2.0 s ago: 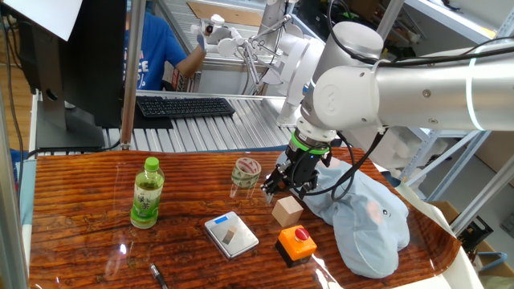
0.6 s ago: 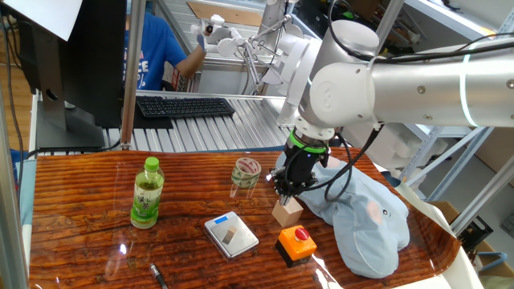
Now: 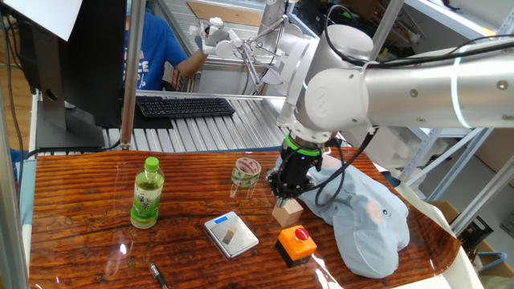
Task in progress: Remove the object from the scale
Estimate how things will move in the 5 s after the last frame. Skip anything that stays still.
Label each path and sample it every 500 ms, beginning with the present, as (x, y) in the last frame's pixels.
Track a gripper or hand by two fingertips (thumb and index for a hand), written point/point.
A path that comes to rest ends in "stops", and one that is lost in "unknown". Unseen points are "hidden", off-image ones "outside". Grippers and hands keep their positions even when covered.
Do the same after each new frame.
hand in white glove on the right: (204, 35)/(198, 31) (202, 35)/(197, 31) (198, 35)/(192, 31) (198, 39)/(190, 34) (195, 40)/(188, 34) (192, 40)/(185, 34) (191, 40)/(184, 35) (191, 40)/(184, 34) (190, 39)/(183, 33) (190, 37)/(183, 32) (190, 33)/(183, 27)
gripper: (276, 207)/(276, 207) (268, 210)/(268, 210) (257, 214)/(257, 214) (247, 221)/(247, 221) (238, 215)/(238, 215) (229, 212)/(229, 212) stops

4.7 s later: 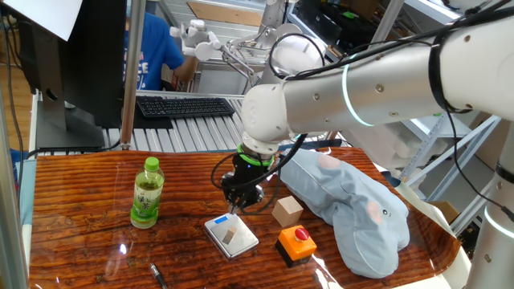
hand in white glove on the right: (190, 37)/(182, 31) (190, 30)/(183, 24) (190, 23)/(183, 17) (190, 20)/(183, 14) (190, 21)/(183, 15) (190, 23)/(183, 18) stops
gripper: (230, 213)/(230, 213) (230, 213)/(230, 213) (231, 214)/(231, 214) (233, 211)/(233, 211) (233, 212)/(233, 212) (233, 220)/(233, 220) (233, 221)/(233, 221) (235, 221)/(235, 221) (234, 221)/(234, 221) (233, 222)/(233, 222) (231, 223)/(234, 225)

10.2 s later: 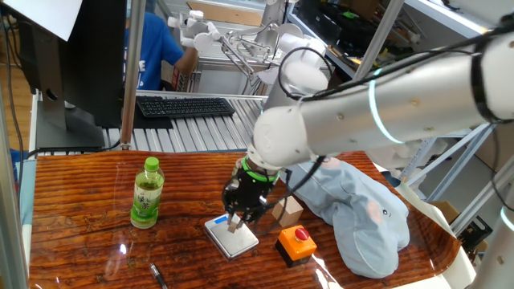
small wooden cube: (233, 227) (234, 226) (236, 228) (242, 240) (250, 251) (261, 266) (268, 275) (269, 277) stops
hand in white glove on the right: (188, 28)/(181, 22) (189, 27)/(182, 20) (189, 27)/(183, 20) (191, 30)/(185, 23) (195, 34)/(188, 28) (199, 40)/(193, 34) (202, 44)/(196, 38) stops
gripper: (229, 224)/(234, 227) (230, 223)/(236, 225) (233, 223)/(238, 226) (236, 238)/(242, 240) (249, 247)/(255, 249) (260, 266)/(266, 267) (265, 273)/(270, 274) (266, 275)/(272, 276) (264, 277)/(270, 278) (265, 277)/(272, 278) (262, 276)/(276, 278)

